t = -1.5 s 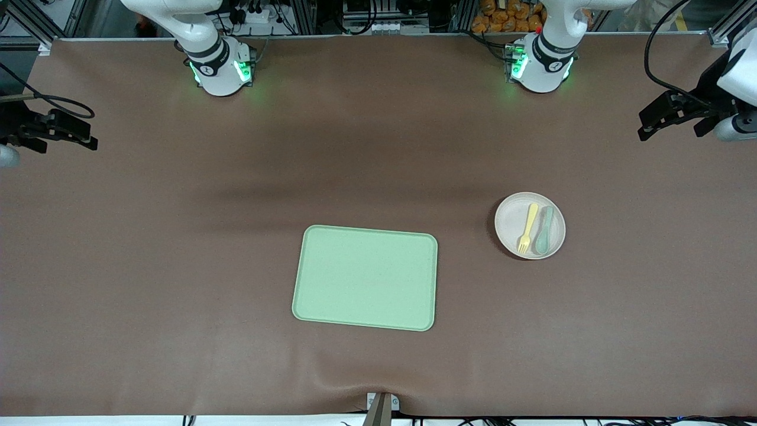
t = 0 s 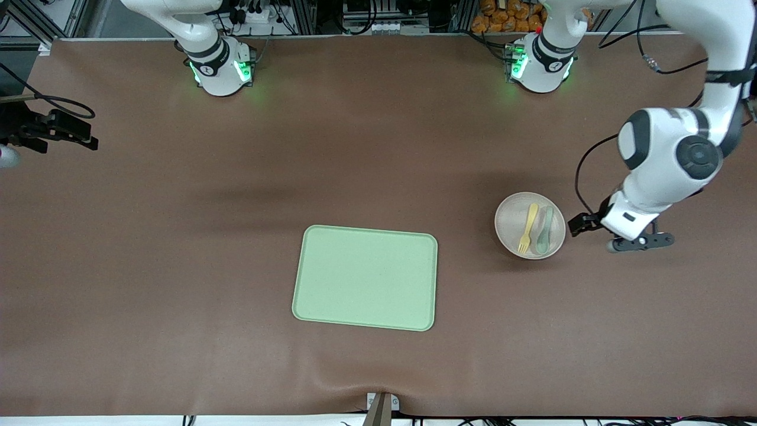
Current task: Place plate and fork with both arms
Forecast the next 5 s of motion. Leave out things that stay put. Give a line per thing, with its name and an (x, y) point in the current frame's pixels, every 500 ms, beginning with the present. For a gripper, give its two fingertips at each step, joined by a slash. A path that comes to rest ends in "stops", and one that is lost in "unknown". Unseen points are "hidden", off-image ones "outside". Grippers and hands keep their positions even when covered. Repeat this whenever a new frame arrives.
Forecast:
round beige plate: (530, 226) (530, 226) (530, 226) (525, 231) (505, 237) (476, 243) (436, 261) (397, 279) (390, 285) stops
yellow fork: (528, 228) (528, 228) (528, 228) (525, 234) (505, 241) (472, 247) (433, 265) (395, 283) (387, 290) stops
grey-green spoon: (544, 232) (544, 232) (545, 232) (541, 234) (524, 237) (496, 243) (456, 260) (416, 277) (409, 283) stops
robot's left gripper: (575, 233)/(609, 229) (555, 238)/(583, 235) (559, 233)/(577, 231) (561, 231)/(564, 231) (541, 229)/(542, 229) (500, 224)/(501, 224) (440, 236)/(441, 235) (421, 269)/(422, 269) (422, 277)/(428, 276) (448, 275)/(478, 269) (543, 226)/(586, 218)
robot's right gripper: (48, 148)/(95, 145) (49, 149)/(96, 146) (49, 149)/(96, 146) (49, 149)/(96, 146) (50, 150)/(96, 147) (50, 150)/(97, 147) (72, 162)/(116, 158) (216, 223)/(252, 210) (302, 257)/(333, 240) (344, 266)/(372, 247) (362, 282)/(388, 262)

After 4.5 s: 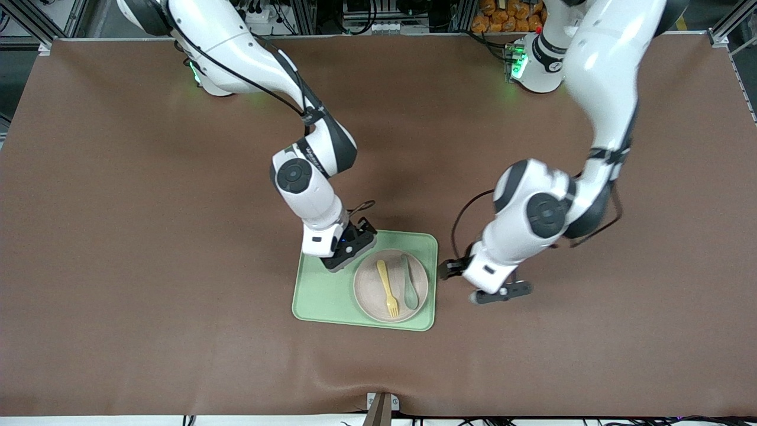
yellow fork: (387, 290) (387, 290) (387, 290) (388, 290) (389, 290) (388, 292) (364, 286) (335, 280) (316, 277) stops
robot's left gripper: (442, 277)/(470, 271) (538, 229)/(580, 221) (613, 191)/(664, 187) (619, 176)/(671, 173) (626, 161)/(678, 161) (626, 149)/(678, 149) stops
robot's right gripper: (341, 266)/(369, 246) (361, 282)/(387, 261) (368, 286)/(393, 265) (368, 287)/(392, 267) (380, 287)/(390, 279) (380, 288)/(387, 283) (368, 278)/(377, 275) (315, 270)/(323, 270) (309, 269)/(325, 270) (262, 260)/(294, 263) (132, 223)/(170, 219)

